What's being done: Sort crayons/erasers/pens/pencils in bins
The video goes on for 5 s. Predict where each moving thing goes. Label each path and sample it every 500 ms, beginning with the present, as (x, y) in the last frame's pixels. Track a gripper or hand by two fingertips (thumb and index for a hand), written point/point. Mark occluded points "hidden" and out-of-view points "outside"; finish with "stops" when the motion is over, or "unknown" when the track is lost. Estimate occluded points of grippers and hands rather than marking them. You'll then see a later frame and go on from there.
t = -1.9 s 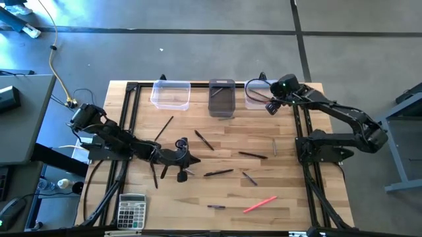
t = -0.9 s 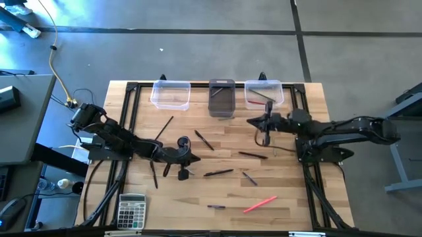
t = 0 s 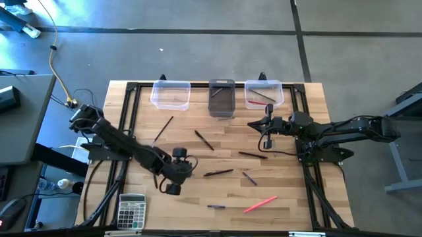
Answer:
black pen: (253, 155) (253, 155) (253, 155) (253, 155) (253, 155) (253, 155) (253, 155) (253, 154) (243, 151) (230, 149) (224, 153)
robot's left gripper: (188, 172)/(187, 176) (184, 169)/(183, 172) (184, 177)/(184, 177) (195, 175)/(195, 175) (196, 175)/(196, 175) (198, 174)/(198, 174) (198, 174)/(198, 174) (202, 171)/(202, 171) (206, 167)/(206, 167) (207, 160)/(207, 162) (212, 154)/(212, 162)
robot's right gripper: (247, 124)/(247, 124) (247, 124)/(247, 124) (247, 124)/(247, 124) (249, 138)/(249, 138) (258, 148)/(259, 145) (262, 156)/(263, 149) (263, 159)/(264, 153) (263, 158)/(263, 157) (258, 159)/(258, 158) (236, 154)/(236, 153) (227, 160)/(227, 159)

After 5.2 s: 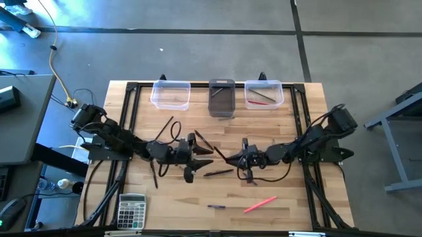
black pen: (222, 156) (218, 161) (218, 162) (209, 150) hidden hidden hidden hidden hidden hidden hidden
robot's left gripper: (213, 153)/(213, 161) (216, 153)/(216, 161) (215, 158)/(215, 159) (211, 150)/(211, 150) (197, 122)/(197, 122) (182, 91)/(182, 92) (177, 89)/(177, 90) (179, 90)/(179, 91) (177, 87)/(178, 91) (187, 91)/(187, 91) (193, 121)/(193, 121)
robot's right gripper: (226, 162)/(226, 161) (223, 166)/(222, 164) (223, 166)/(222, 164) (223, 166)/(223, 155) (229, 159)/(229, 153) (231, 156)/(231, 155) (231, 155)/(231, 155) (231, 155)/(231, 155) (231, 156)/(231, 156) (231, 156)/(231, 156) (234, 155)/(234, 155)

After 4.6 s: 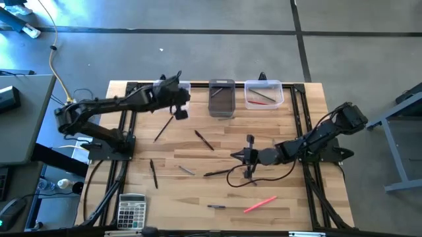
robot's left gripper: (190, 95)/(190, 95) (193, 129)/(193, 129) (191, 158)/(191, 159) (188, 171)/(187, 176) (190, 167)/(189, 172) (188, 168)/(187, 171) (188, 168)/(188, 170) (195, 162)/(195, 163) (214, 117)/(214, 117) (224, 93)/(224, 93) (224, 91)/(224, 91)

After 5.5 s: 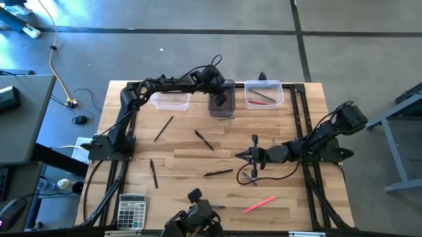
black pen: (218, 172) (218, 172) (218, 172) (218, 172) (218, 172) (218, 172) (218, 172) (212, 171) (207, 168) (209, 157) (209, 155)
robot's left gripper: (222, 90)/(224, 92) (224, 84)/(224, 85) (221, 101)/(221, 101) (211, 132)/(211, 132) (200, 156)/(200, 156) (195, 162)/(195, 162) (195, 162)/(195, 162) (196, 162)/(196, 164) (190, 149)/(190, 153) (189, 146)/(188, 151) (203, 151)/(201, 160)
robot's right gripper: (235, 156)/(235, 156) (235, 156)/(235, 156) (235, 156)/(235, 156) (236, 157)/(236, 157) (232, 164)/(232, 163) (230, 174)/(229, 166) (229, 172)/(229, 168) (227, 169)/(227, 169) (216, 173)/(216, 173) (215, 159)/(215, 159) (211, 159)/(211, 159)

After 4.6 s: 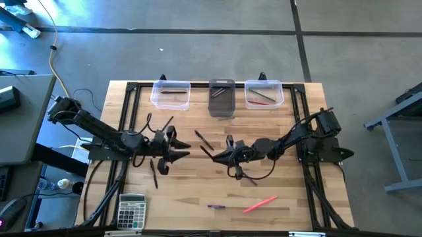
black pen: (209, 155) (208, 155) (208, 156) (206, 152) (189, 118) hidden hidden hidden hidden (173, 97) (173, 97)
hand on the left: outside outside outside outside outside outside outside outside (142, 217)/(136, 212) (135, 226)/(129, 221) outside
robot's left gripper: (191, 147)/(190, 153) (205, 152)/(204, 162) (210, 152)/(209, 156) (207, 149)/(207, 149) (193, 117)/(193, 117) (180, 91)/(180, 92) (177, 86)/(177, 86) (179, 93)/(179, 93) (176, 92)/(176, 95) (173, 82)/(174, 84) (179, 87)/(179, 87)
robot's right gripper: (213, 159)/(213, 159) (211, 160)/(211, 159) (211, 160)/(211, 159) (210, 163)/(209, 155) (213, 157)/(213, 148) (222, 151)/(222, 150) stops

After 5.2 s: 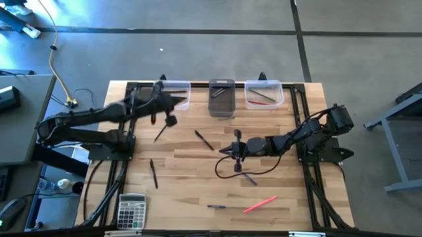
purple crayon: (250, 178) (250, 178) (250, 178) (250, 178) (249, 179) (246, 171) (241, 157) hidden hidden hidden hidden
robot's left gripper: (183, 99)/(183, 99) (185, 129)/(185, 129) (184, 135)/(184, 135) (184, 135)/(184, 135) (185, 135)/(185, 135) (185, 137)/(185, 137) (185, 137)/(185, 137) (185, 137)/(185, 137) (185, 139)/(185, 139) stops
robot's right gripper: (219, 151)/(219, 151) (229, 154)/(229, 154) (252, 166)/(252, 166) (256, 185)/(258, 179) (253, 182)/(256, 177) (253, 181)/(254, 181) (248, 160)/(248, 159) (228, 108)/(228, 107) (223, 98)/(223, 97) (224, 100)/(225, 99) (218, 98)/(219, 96)

